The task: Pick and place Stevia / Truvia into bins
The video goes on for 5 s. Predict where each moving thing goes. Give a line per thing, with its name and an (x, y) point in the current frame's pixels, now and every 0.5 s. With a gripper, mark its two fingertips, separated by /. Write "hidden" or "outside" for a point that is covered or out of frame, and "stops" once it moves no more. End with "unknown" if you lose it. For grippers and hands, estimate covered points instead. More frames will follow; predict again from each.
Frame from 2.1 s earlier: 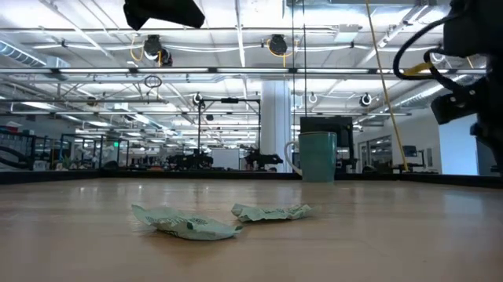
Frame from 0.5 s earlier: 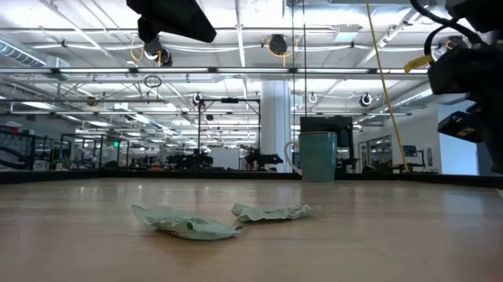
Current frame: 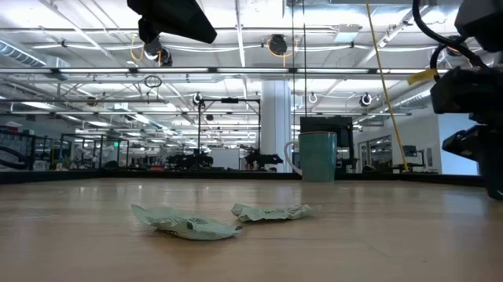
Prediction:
green sweetener packet: hidden hidden hidden hidden hidden hidden hidden hidden hidden (386, 93) (334, 61)
robot's left gripper: (215, 40)/(216, 37) (215, 40)/(216, 37) (215, 40)/(216, 37) (214, 40)/(216, 37) (214, 40)/(216, 37) (214, 40)/(216, 37) (214, 39)/(215, 36) (214, 39)/(215, 36) (214, 39)/(215, 37) (216, 42)/(218, 39) (271, 43)/(273, 41)
robot's right gripper: outside outside outside outside outside outside outside outside outside (387, 95)/(387, 95) (333, 62)/(333, 62)

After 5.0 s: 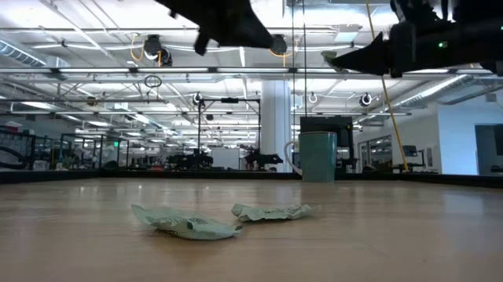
green sweetener packet: (334, 61) (332, 66) (331, 66) (329, 60) (326, 65) (322, 70) hidden hidden hidden hidden hidden
robot's left gripper: (271, 43)/(273, 41) (310, 67)/(312, 64) (317, 49)/(326, 38) (328, 55)/(338, 45) (332, 51)/(334, 49) (332, 56)/(332, 56) (254, 43)/(254, 43) (39, 51)/(39, 51) outside outside outside
robot's right gripper: (333, 62)/(333, 62) (331, 66)/(331, 66) (329, 69)/(329, 69) (327, 57)/(327, 57) (327, 55)/(328, 55) (326, 64)/(328, 65) (332, 72)/(333, 72) stops

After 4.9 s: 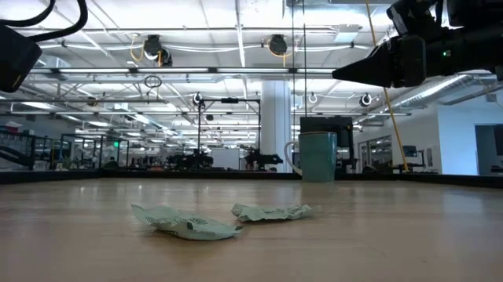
green sweetener packet: hidden hidden hidden hidden hidden hidden (421, 120) (328, 71) (291, 51) (292, 52) (242, 54)
robot's left gripper: outside outside (190, 19)/(190, 16) (230, 88)/(231, 87) (236, 96)/(236, 93) (236, 95)/(237, 91) (259, 65)/(259, 64) (269, 62)/(277, 52) (286, 67)/(295, 51) (301, 61)/(309, 47) (305, 56)/(306, 55)
robot's right gripper: (333, 74)/(333, 74) (346, 69)/(339, 72) (381, 80)/(364, 81) outside outside outside (342, 97)/(341, 96) (285, 43)/(285, 43) (283, 44)/(283, 44) (282, 37)/(282, 37) (281, 37)/(282, 38)

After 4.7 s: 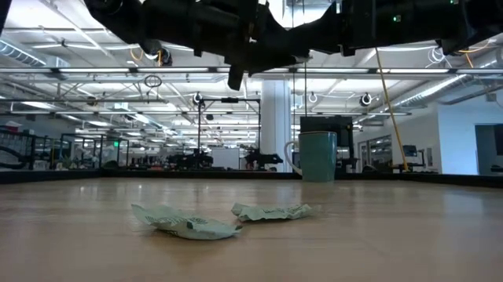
green sweetener packet: (292, 53) (209, 55) (143, 56) hidden hidden hidden hidden hidden hidden hidden hidden
green sweetener packet: (271, 212) (271, 212) (271, 212) (271, 212) (271, 212) (271, 212) (258, 209) (253, 201) (260, 146) (268, 82) (275, 86)
robot's left gripper: (304, 57)/(308, 49) (299, 67)/(299, 66) (92, 68)/(92, 68) outside outside outside (127, 36)/(128, 31) (149, 41)/(150, 37) (176, 39)/(178, 35) (220, 99)/(223, 97) (263, 99)/(270, 93)
robot's right gripper: (282, 37)/(282, 37) (282, 35)/(283, 38) (292, 49)/(290, 50) (292, 49)/(290, 51) (295, 49)/(291, 51) (334, 56)/(314, 67) (298, 176)/(274, 176) (272, 241)/(255, 231) (241, 101)/(240, 100) (273, 85)/(273, 85) (272, 77)/(271, 77)

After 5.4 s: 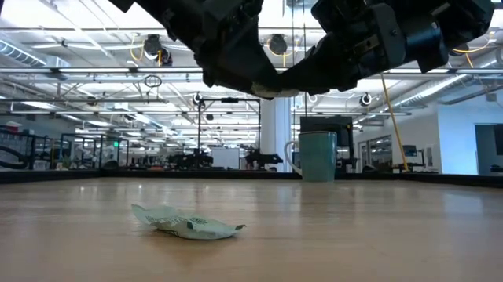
green sweetener packet: (275, 86) (275, 82) (275, 81) (208, 85) hidden hidden hidden hidden hidden hidden hidden
green sweetener packet: (186, 224) (186, 224) (186, 224) (186, 224) (186, 224) (186, 224) (186, 224) (186, 224) (185, 223) (183, 218) (184, 208)
robot's left gripper: (274, 97)/(281, 90) (279, 91)/(281, 88) (279, 92)/(279, 91) (230, 105)/(230, 105) outside outside outside outside (68, 73)/(70, 69) (170, 48)/(172, 45) (173, 53)/(176, 50)
robot's right gripper: (273, 83)/(273, 84) (271, 77)/(271, 77) (273, 78)/(270, 81) (277, 64)/(272, 70) (281, 63)/(275, 69) (281, 62)/(275, 68) (298, 51)/(286, 61) (333, 6)/(308, 26) (226, 112)/(211, 122) (165, 198)/(164, 201) (178, 215)/(177, 215)

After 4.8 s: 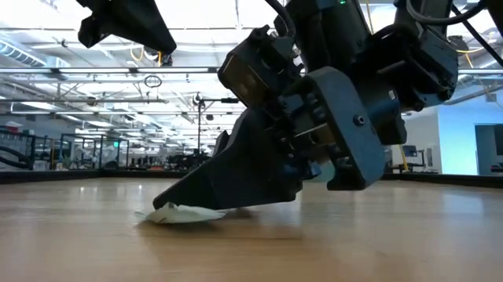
green sweetener packet: (182, 214) (187, 198) (178, 128) (194, 133) (180, 117) (179, 115) (141, 129) (11, 129) hidden hidden hidden
robot's left gripper: (174, 53)/(176, 50) (175, 51)/(177, 49) (175, 80)/(177, 78) (176, 128)/(183, 125) (184, 127)/(188, 124) (185, 125)/(186, 124) (149, 139)/(149, 139) outside outside outside (93, 70)/(98, 61)
robot's right gripper: (177, 223)/(175, 221) (169, 153)/(169, 153) (176, 99)/(176, 99) (194, 111)/(194, 111) (181, 90)/(181, 90) (180, 85)/(180, 84) (184, 98)/(190, 93) (205, 137)/(208, 126) (207, 140)/(209, 128) (215, 104)/(215, 95) (291, 29)/(291, 24)

